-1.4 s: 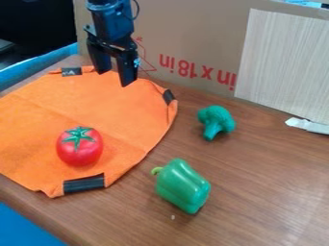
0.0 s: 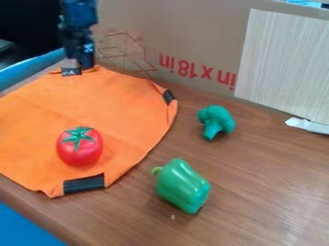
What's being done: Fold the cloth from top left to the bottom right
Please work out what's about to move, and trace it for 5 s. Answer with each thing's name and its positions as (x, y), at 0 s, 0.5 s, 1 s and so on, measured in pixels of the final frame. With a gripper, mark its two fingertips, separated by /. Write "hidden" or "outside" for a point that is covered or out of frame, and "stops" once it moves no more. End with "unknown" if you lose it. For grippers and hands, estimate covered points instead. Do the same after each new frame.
black robot gripper: (72, 62)/(88, 68) (69, 60)/(77, 67) (67, 59)/(70, 67) (66, 59)/(69, 66) (69, 64)/(73, 73) (72, 68)/(77, 78) (74, 70)/(77, 78) (73, 70)/(77, 75) (68, 69)/(72, 72) (52, 72)/(58, 73) (53, 94)/(61, 96)

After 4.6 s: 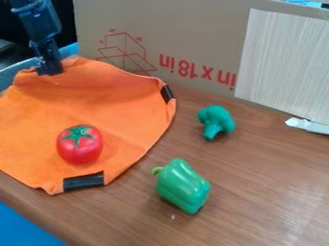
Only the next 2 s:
orange cloth: (78, 121) (80, 133) (81, 137) (80, 140) (79, 143)
black robot gripper: (48, 72)/(56, 73) (52, 97)/(59, 99) (45, 110)/(53, 111) (40, 122)/(49, 124) (34, 133)/(44, 136)

